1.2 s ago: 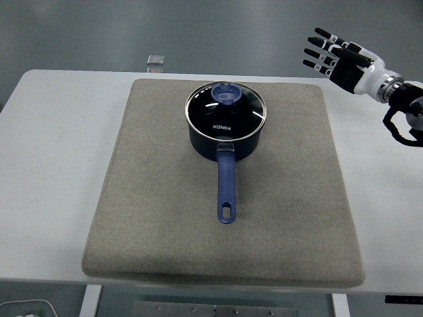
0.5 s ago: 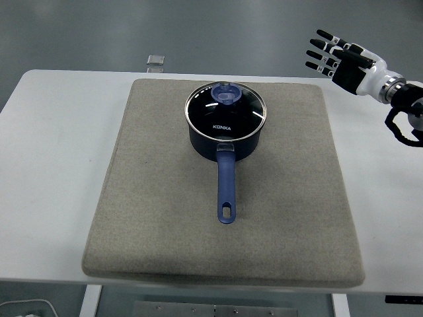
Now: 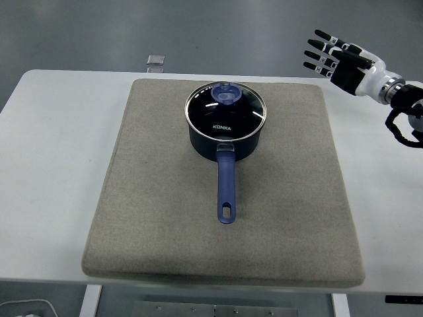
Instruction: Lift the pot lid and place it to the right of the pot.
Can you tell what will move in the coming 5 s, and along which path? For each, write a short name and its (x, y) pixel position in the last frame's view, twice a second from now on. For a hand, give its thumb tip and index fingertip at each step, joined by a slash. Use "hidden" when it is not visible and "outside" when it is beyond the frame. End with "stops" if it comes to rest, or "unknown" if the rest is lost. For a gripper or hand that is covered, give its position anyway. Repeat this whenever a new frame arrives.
glass lid with blue knob: (225, 111) (225, 111) (225, 111) (225, 111) (225, 111) (225, 111) (225, 111) (225, 111) (223, 106) (237, 97) (286, 85)
black and white robot hand: (332, 53)/(315, 32) (325, 59)/(308, 36) (313, 52)/(294, 24) (284, 69)/(266, 34) (256, 87)/(242, 46) (240, 106)/(211, 72) (235, 109)/(207, 76) (237, 108)/(214, 84) (237, 101)/(215, 78) (252, 92)/(231, 67) (297, 82)/(282, 57)

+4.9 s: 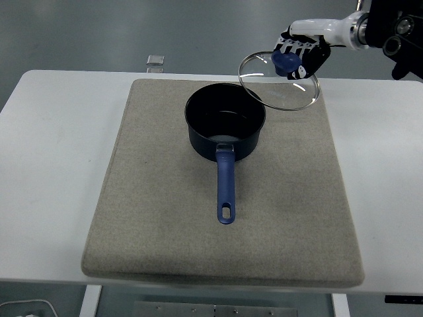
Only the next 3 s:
glass lid with blue knob: (279, 81) (311, 103) (309, 120) (307, 127) stops
black and white robot hand: (291, 77)/(274, 52) (321, 100)/(309, 75) (319, 118)/(308, 94) (315, 122)/(303, 93) (297, 103)/(288, 67) (288, 69)/(281, 36) (311, 51)/(295, 21)

